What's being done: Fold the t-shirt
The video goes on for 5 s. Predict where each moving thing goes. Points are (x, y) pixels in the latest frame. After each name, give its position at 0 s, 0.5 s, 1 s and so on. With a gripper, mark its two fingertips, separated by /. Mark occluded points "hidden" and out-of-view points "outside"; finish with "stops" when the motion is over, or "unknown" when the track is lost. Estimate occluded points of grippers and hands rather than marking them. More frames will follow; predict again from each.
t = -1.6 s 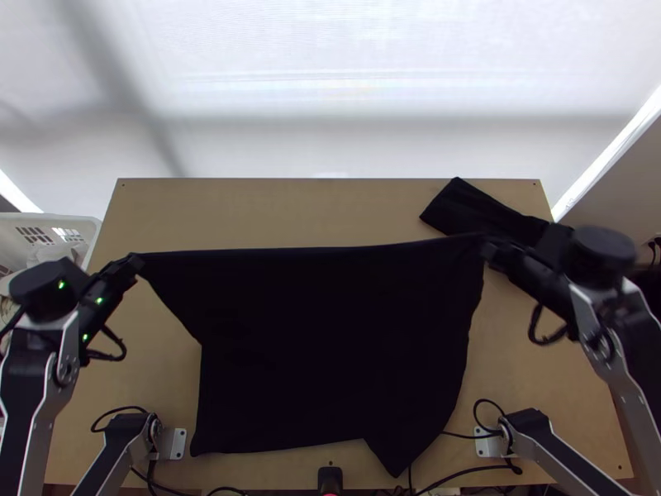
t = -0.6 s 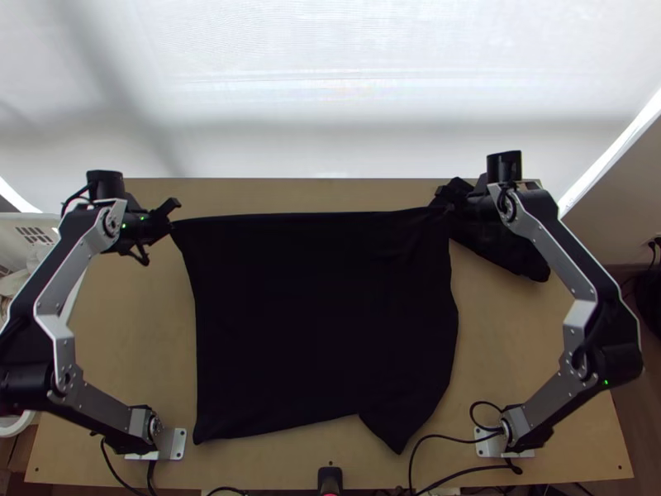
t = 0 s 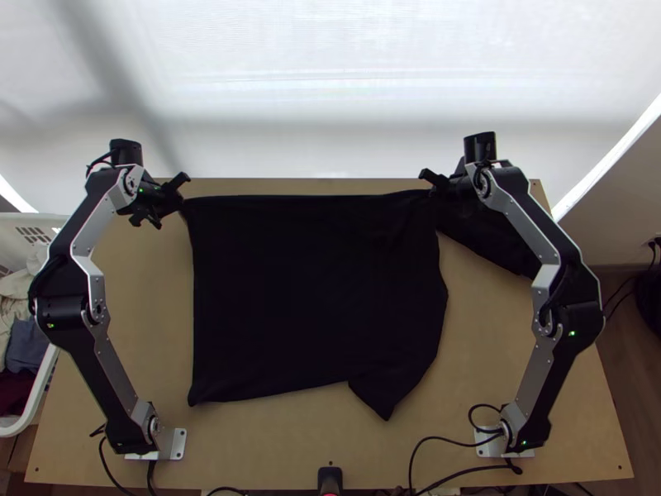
robot's left gripper: (180, 202)/(180, 202) (166, 169)/(166, 169) (163, 253)/(163, 253) (166, 311)/(166, 311) (163, 311)/(163, 311) (161, 311)/(161, 311) (161, 312)/(161, 312) (159, 312)/(159, 312) (161, 349)/(161, 349) (173, 389)/(173, 389) (182, 401)/(182, 401)
robot's right gripper: (432, 191)/(432, 191) (450, 168)/(450, 168) (489, 232)/(489, 232) (464, 358)/(464, 358) (440, 368)/(440, 368) (431, 362)/(431, 362) (427, 361)/(427, 361) (423, 363)/(423, 363) stops

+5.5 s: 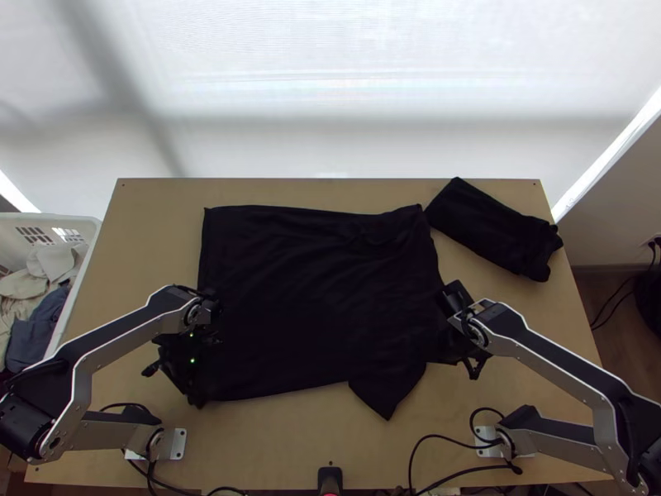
black t-shirt with white collar trim: (314, 300) (317, 297) (319, 293) (320, 289) (321, 287) (321, 287) (321, 287) (321, 287) (321, 287) (318, 265) (314, 220)
robot's left gripper: (195, 399)/(195, 399) (199, 367)/(199, 367) (206, 337)/(206, 337) (209, 325)/(209, 325) (195, 312)/(195, 312) (194, 325)/(194, 325) (199, 319)/(199, 319) (204, 315)/(204, 315) (204, 316)/(204, 316) (188, 257)/(188, 257) (163, 187)/(163, 187)
robot's right gripper: (422, 356)/(422, 356) (426, 352)/(426, 352) (428, 322)/(428, 322) (428, 322)/(428, 322) (424, 322)/(424, 322) (424, 321)/(424, 321) (424, 320)/(424, 320) (424, 321)/(424, 321) (426, 320)/(426, 320) (443, 267)/(443, 267) (461, 170)/(461, 170)

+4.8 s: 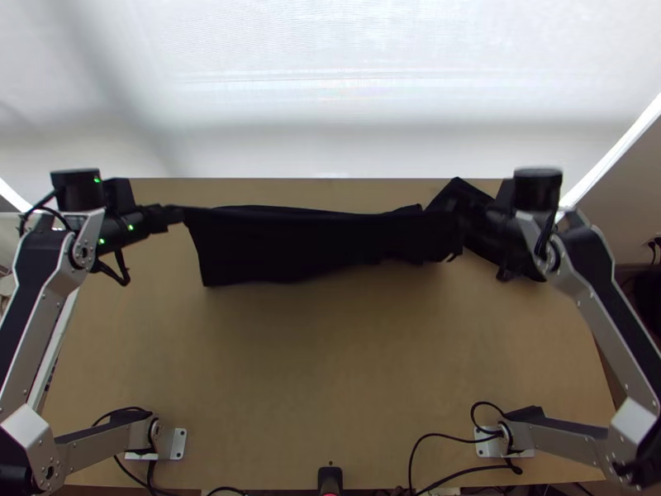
black t-shirt with white collar trim: (316, 242) (310, 177) (315, 162) (324, 228) (315, 304) (305, 238) (296, 172) (293, 155) (310, 271) (309, 335) (304, 325)
robot's left gripper: (173, 210)/(173, 210) (103, 129)/(149, 118) (65, 103)/(116, 89) outside outside/(19, 167) (100, 190)/(143, 178) (125, 165)/(157, 152) (10, 28)/(18, 22) outside (12, 189)/(54, 173) (125, 227)/(161, 213)
robot's right gripper: (458, 207)/(458, 207) (477, 108)/(477, 108) (510, 81)/(510, 81) outside (600, 203)/(600, 203) (470, 177)/(470, 177) (452, 140)/(452, 140) (547, 40)/(547, 40) (621, 235)/(621, 235) (562, 206)/(562, 206) (446, 240)/(446, 240)

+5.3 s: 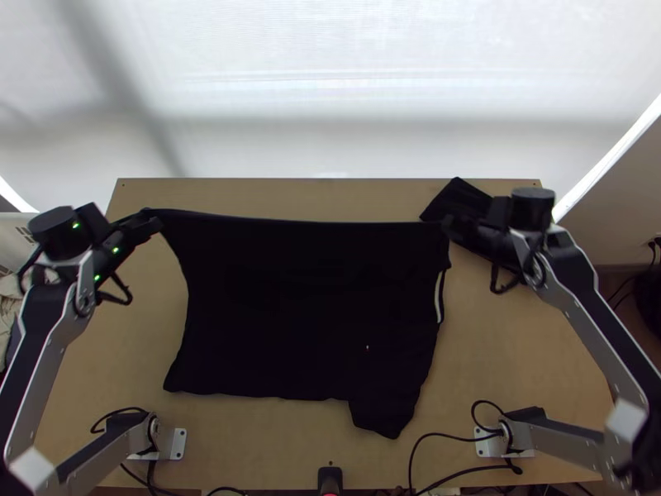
black t-shirt with white collar trim: (310, 311) (309, 308) (308, 293) (307, 286) (307, 293) (307, 300) (308, 303) stops
robot's left gripper: (136, 216)/(165, 204) (173, 212)/(178, 210) (174, 203)/(203, 187) (185, 193)/(185, 193) (190, 204)/(190, 204) (172, 236)/(198, 223) (170, 256)/(200, 240) (185, 249)/(185, 249) (172, 241)/(172, 241) (166, 245)/(166, 245) (167, 251)/(167, 251)
robot's right gripper: (442, 221)/(442, 221) (423, 210)/(423, 210) (415, 199)/(415, 199) (417, 191)/(417, 191) (421, 216)/(421, 216) (426, 233)/(426, 233) (424, 251)/(424, 251) (426, 259)/(426, 259) (438, 286)/(438, 286) (434, 362)/(434, 362) (417, 356)/(417, 356)

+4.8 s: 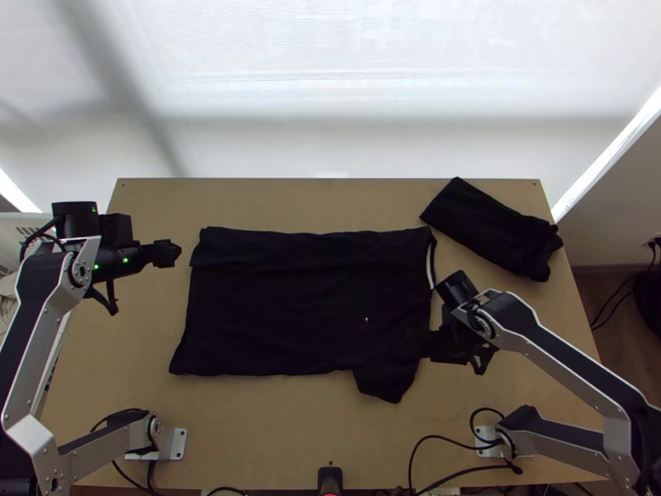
black t-shirt with white collar trim: (308, 305) (308, 305) (308, 305) (308, 305) (308, 305) (310, 303) (313, 300) (317, 295) (316, 281) (313, 263) (313, 259)
robot's left gripper: (168, 249)/(168, 249) (169, 270)/(169, 270) (172, 327)/(172, 327) (167, 356)/(167, 356) (172, 372)/(172, 372) (180, 363)/(180, 363) (175, 345)/(175, 345) (177, 308)/(177, 308) (180, 279)/(180, 279) (184, 244)/(184, 244) (194, 238)/(194, 238)
robot's right gripper: (423, 355)/(423, 355) (417, 360)/(417, 360) (414, 359)/(414, 359) (413, 358)/(413, 358) (412, 358)/(412, 358) (411, 359)/(411, 359) (428, 353)/(428, 353) (418, 332)/(418, 332) (416, 290)/(416, 290) (418, 243)/(418, 243) (414, 223)/(414, 223)

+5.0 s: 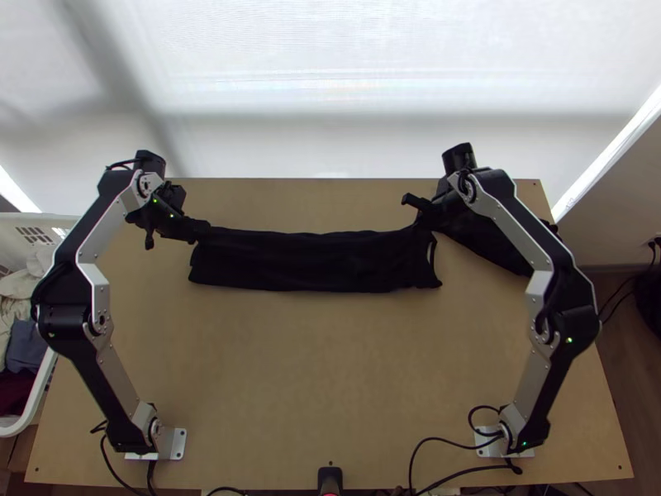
black t-shirt with white collar trim: (313, 259) (313, 259) (313, 259) (313, 259) (313, 259) (313, 259) (305, 259) (262, 257) (265, 252) (278, 250) (287, 251)
robot's left gripper: (194, 238)/(194, 238) (201, 224)/(201, 224) (179, 205)/(179, 205) (186, 239)/(186, 239) (192, 248)/(192, 248) (209, 250)/(209, 250) (217, 256)/(217, 256) (132, 251)/(132, 251) (199, 213)/(199, 213) (271, 219)/(271, 219) (310, 230)/(310, 230)
robot's right gripper: (414, 223)/(414, 223) (418, 221)/(418, 221) (433, 179)/(433, 179) (435, 177)/(435, 177) (440, 167)/(440, 167) (440, 161)/(440, 161) (440, 159)/(440, 159) (442, 159)/(442, 159) (454, 158)/(454, 158) (463, 157)/(463, 157) (463, 156)/(463, 156)

